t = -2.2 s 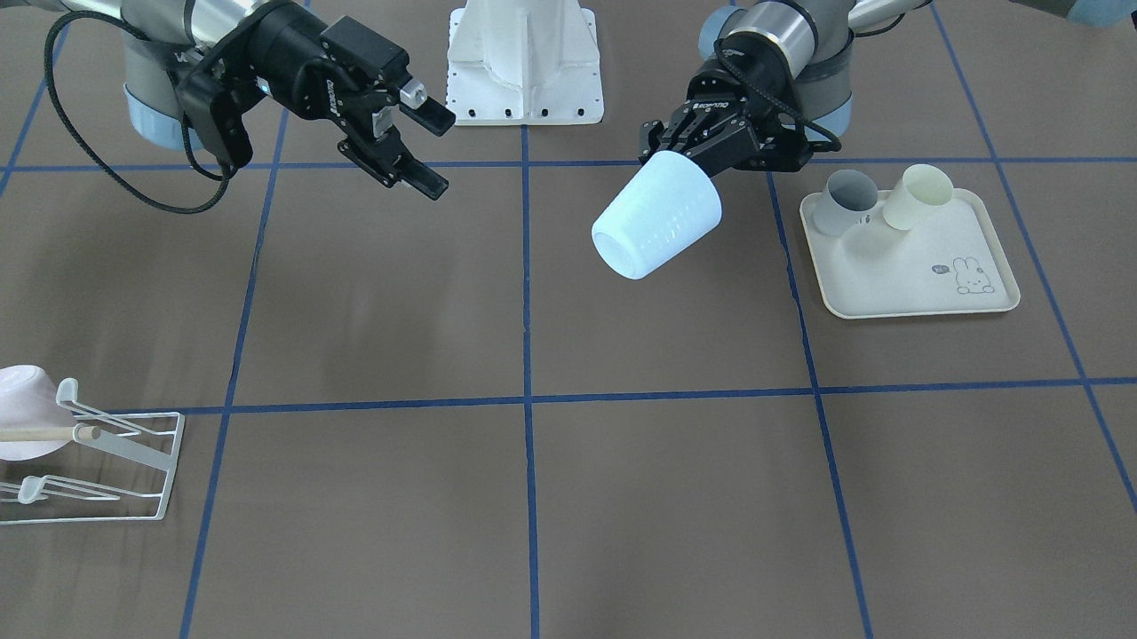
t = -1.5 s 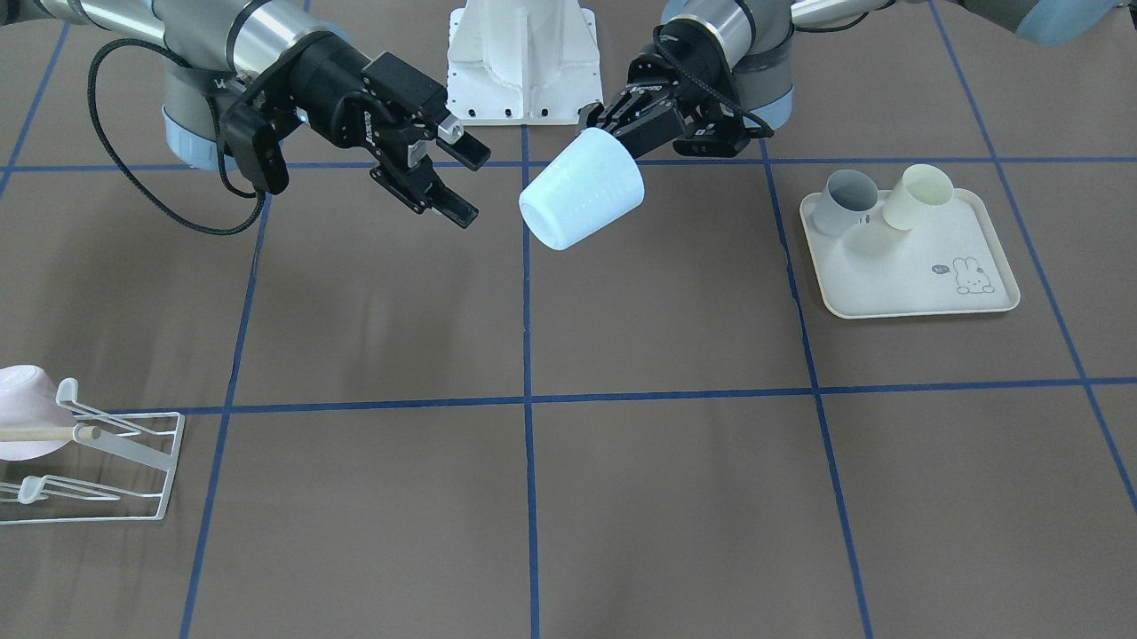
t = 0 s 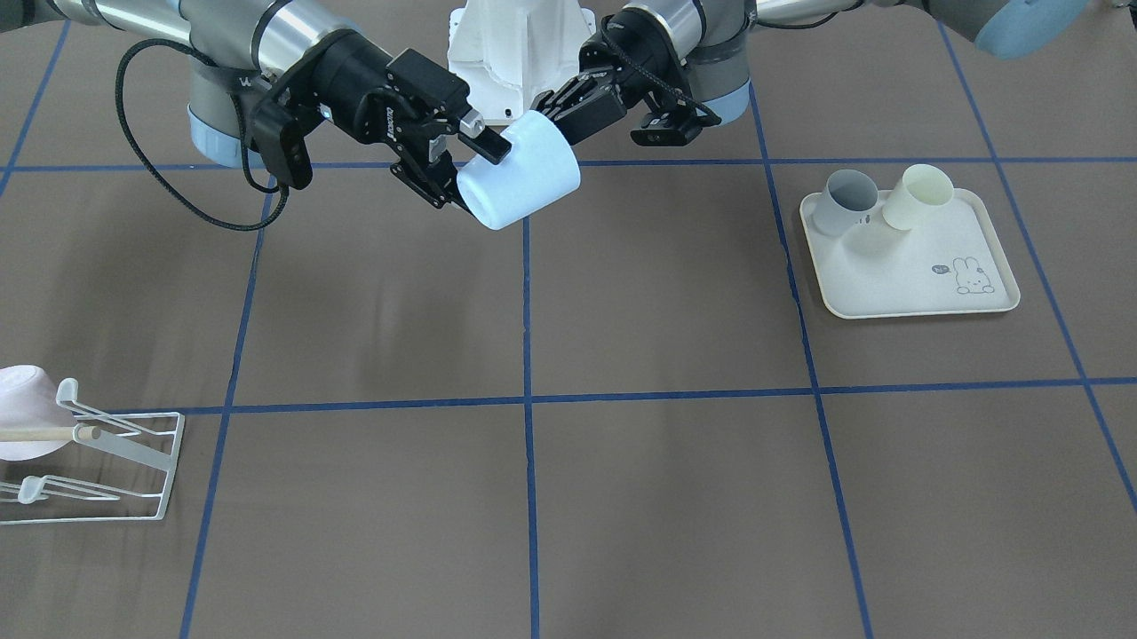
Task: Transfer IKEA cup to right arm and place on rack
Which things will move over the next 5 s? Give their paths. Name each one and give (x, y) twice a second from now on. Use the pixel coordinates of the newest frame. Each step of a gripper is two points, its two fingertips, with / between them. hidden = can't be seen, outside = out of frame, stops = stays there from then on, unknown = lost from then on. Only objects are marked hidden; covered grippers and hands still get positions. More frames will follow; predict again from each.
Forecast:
light blue cup: (519, 170) (514, 166) (508, 158) (502, 150) (488, 152) (435, 194) (383, 237) (345, 268) hidden hidden hidden
robot's left gripper: (513, 167)/(514, 167) (509, 163)/(510, 163) (507, 159)/(508, 159) (498, 150)/(499, 150) (486, 138)/(487, 138) (478, 129)/(508, 128) (485, 117)/(529, 114) (538, 111)/(574, 85) (588, 120)/(596, 80) (648, 132)/(634, 100) (684, 134)/(666, 106)
robot's right gripper: (507, 160)/(493, 214) (510, 158)/(496, 212) (511, 159)/(496, 213) (512, 157)/(498, 211) (515, 173)/(504, 212) (513, 175)/(503, 212) (463, 216)/(456, 251) (279, 358)/(280, 382) (61, 486)/(42, 499) outside outside

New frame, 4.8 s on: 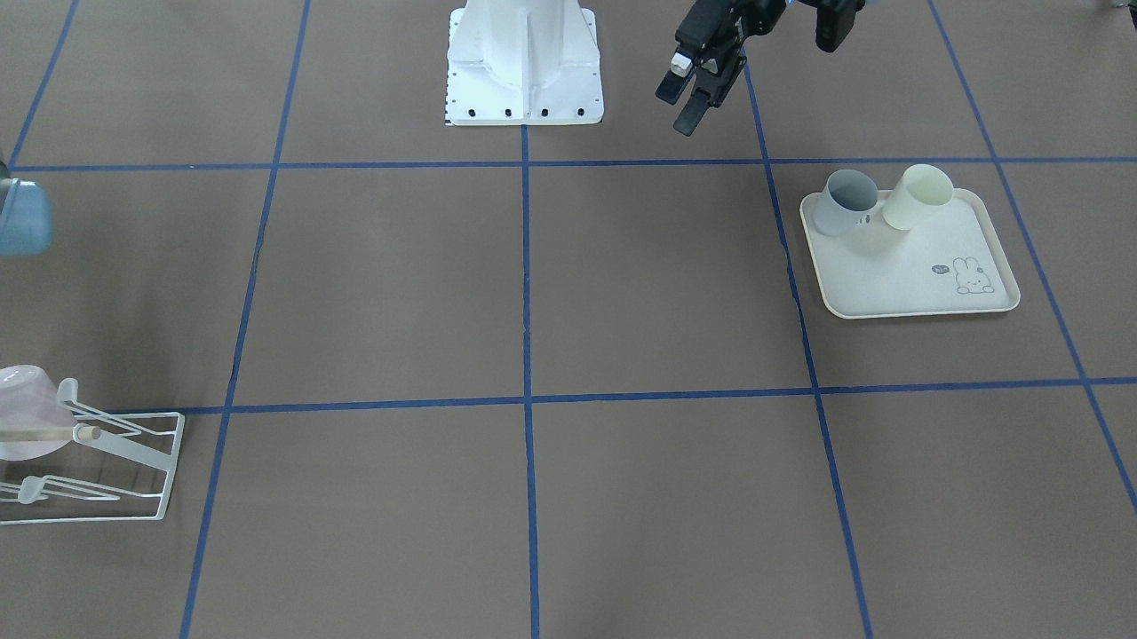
robot's left gripper: (679, 133)/(662, 103) (687, 138)/(668, 112) (687, 141)/(668, 115) (686, 141)/(668, 116) (685, 139)/(667, 113) (687, 136)/(668, 109) (732, 144)/(695, 125) (832, 130)/(777, 119) (937, 138)/(872, 126) (963, 159)/(899, 147) (979, 171)/(916, 156)
robot's right gripper: outside outside outside outside outside outside outside outside outside (7, 249)/outside (27, 249)/outside

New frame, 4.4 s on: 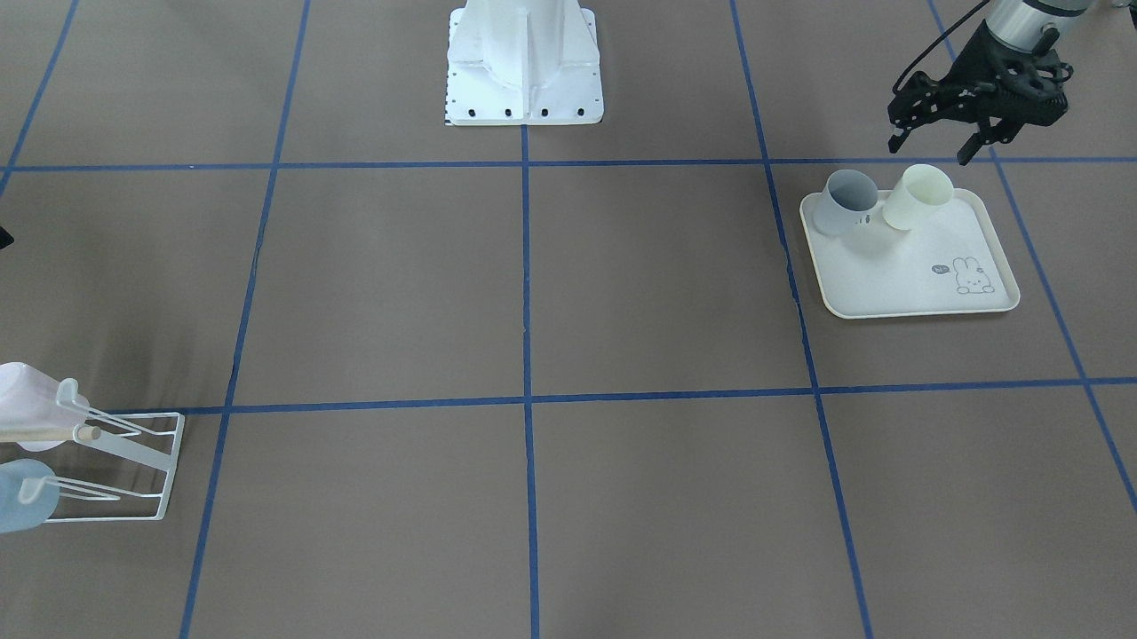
cream white cup: (917, 197) (917, 197) (917, 197) (917, 197) (917, 197) (917, 197) (913, 191) (930, 194) (1010, 229) (1089, 265) (994, 267)
robot's left gripper: (961, 158)/(896, 147) (975, 168)/(913, 153) (1000, 184)/(938, 170) (1007, 196)/(946, 181) (997, 203)/(938, 187) (984, 203)/(929, 185) (961, 200)/(934, 190) (953, 182)/(951, 181) (1067, 203)/(1065, 203) (1134, 246)/(1133, 246) (1057, 265)/(1056, 265)
robot's right gripper: (1, 251)/outside (24, 249)/outside (36, 251)/outside (40, 254)/outside (41, 255)/outside (41, 256)/outside (41, 257)/outside (42, 254)/outside (44, 254)/outside (71, 251)/outside (118, 248)/(55, 290)

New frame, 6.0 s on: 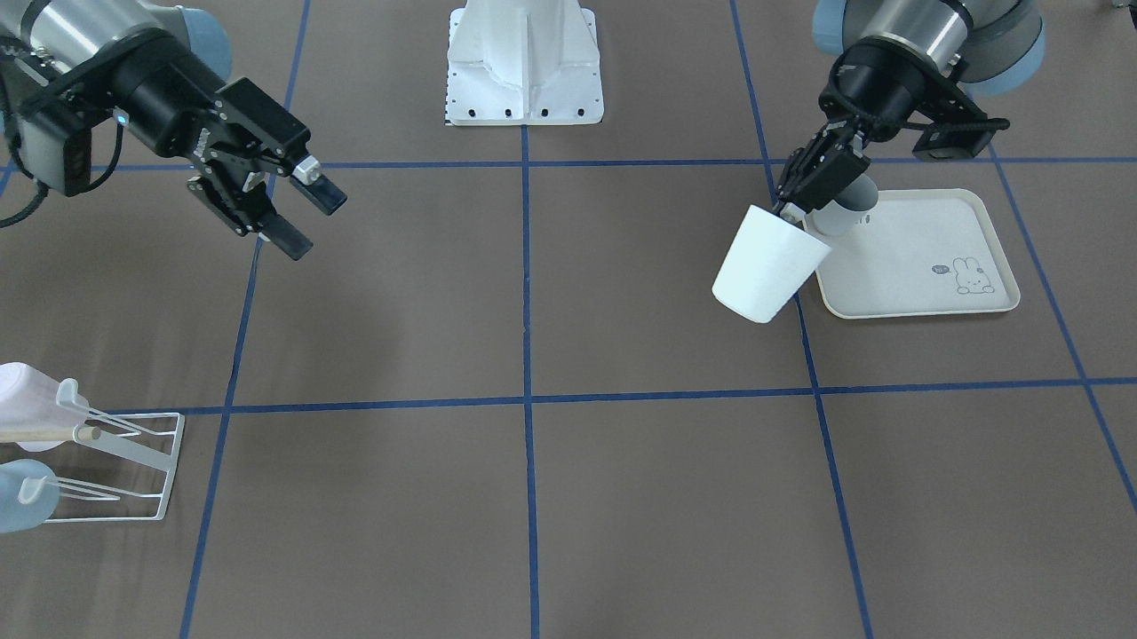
cream white cup: (769, 264) (722, 242) (675, 219) (635, 198) (599, 178) (563, 158) (544, 148) (532, 141) (528, 138) (528, 137) (487, 162)
robot's left gripper: (764, 244)/(764, 244) (675, 214)/(676, 214) (641, 194)/(642, 195) (609, 183)/(610, 183) (562, 155)/(563, 155) (547, 148)/(548, 148) (528, 134)/(529, 134) (520, 129)/(521, 129) (520, 130)/(522, 130) (513, 127)/(544, 123) (523, 116)/(569, 107)
robot's right gripper: (345, 208)/(313, 251) (469, 146)/(446, 201) (511, 125)/(496, 181) (516, 145)/(499, 196) (521, 153)/(502, 201) (526, 149)/(507, 198) (530, 151)/(510, 199) (537, 145)/(517, 194) (540, 145)/(521, 192) (542, 157)/(528, 191) (507, 171)/(496, 208)

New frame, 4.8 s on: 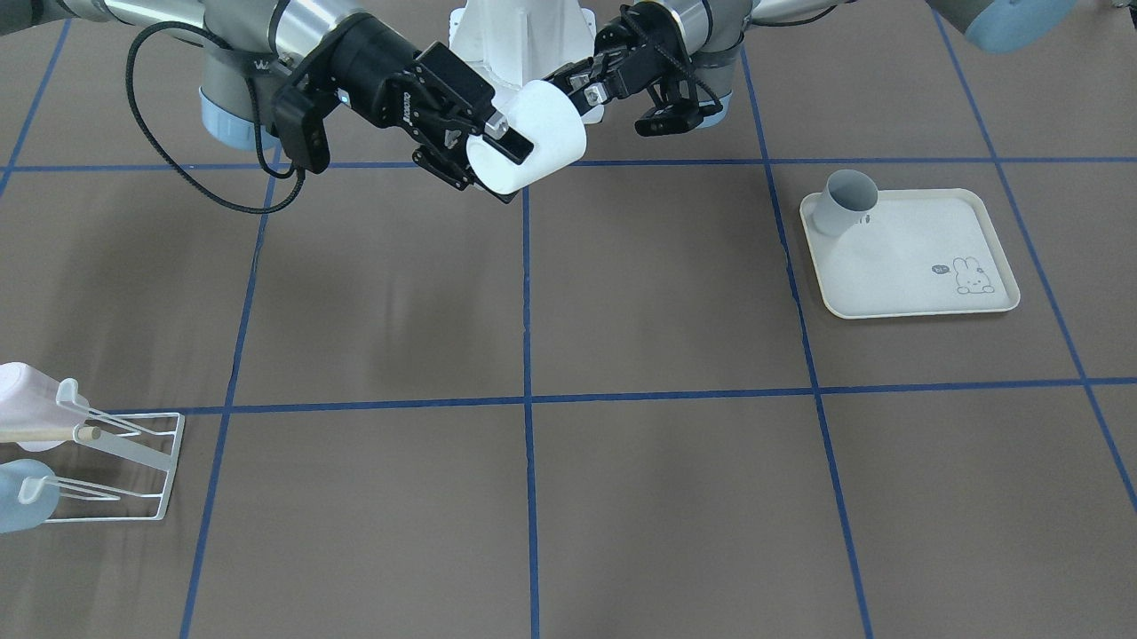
cream white cup: (528, 137) (402, 215) (277, 294) (157, 368) (110, 372) (62, 376) (38, 379) (44, 380) (58, 383) (75, 388) (92, 393)
robot's left gripper: (515, 121)/(561, 114) (562, 91)/(610, 73) (638, 92)/(671, 57) (717, 136)/(728, 109) (802, 151)/(801, 126) stops
robot's right gripper: (529, 160)/(516, 196) (421, 221)/(414, 256) (280, 325)/(259, 350) (156, 395)/(110, 412) (34, 420)/outside (7, 403)/outside (36, 395)/outside (48, 399)/outside (64, 401)/outside (84, 399)/(20, 402) (103, 386)/(11, 391)

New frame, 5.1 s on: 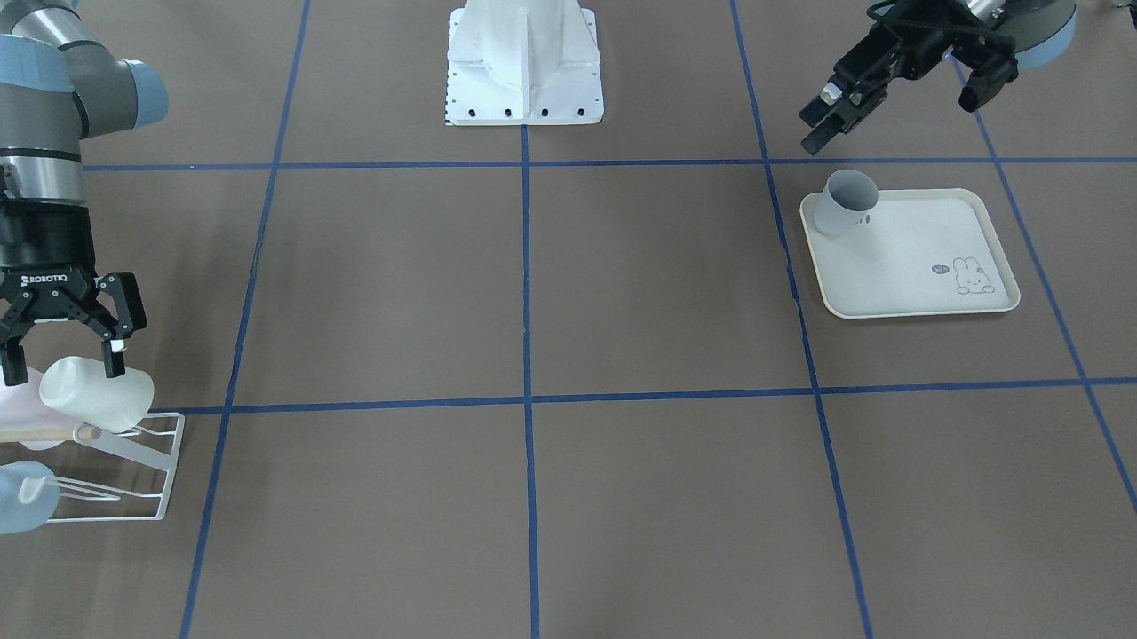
grey cup: (844, 202) (844, 202) (844, 202) (844, 202) (844, 202) (844, 202) (844, 202) (845, 196) (842, 189) (783, 215) (723, 242)
robot's left gripper: (806, 149)/(803, 123) (830, 161)/(806, 140) (876, 161)/(829, 148) (905, 157)/(850, 146) (898, 187)/(843, 180) (902, 194)/(848, 190) (892, 198)/(845, 194) (865, 197)/(863, 197) (876, 182)/(874, 182) (838, 201)/(836, 201) (746, 228)/(745, 228)
robot's right gripper: (110, 379)/(18, 385) (145, 323)/(56, 341) (152, 286)/(68, 313) (159, 273)/(81, 303) (163, 276)/(86, 307) (164, 279)/(87, 309) (165, 279)/(87, 310) (167, 280)/(90, 311) (172, 278)/(94, 310) (185, 274)/(110, 308) (237, 263)/(181, 298)

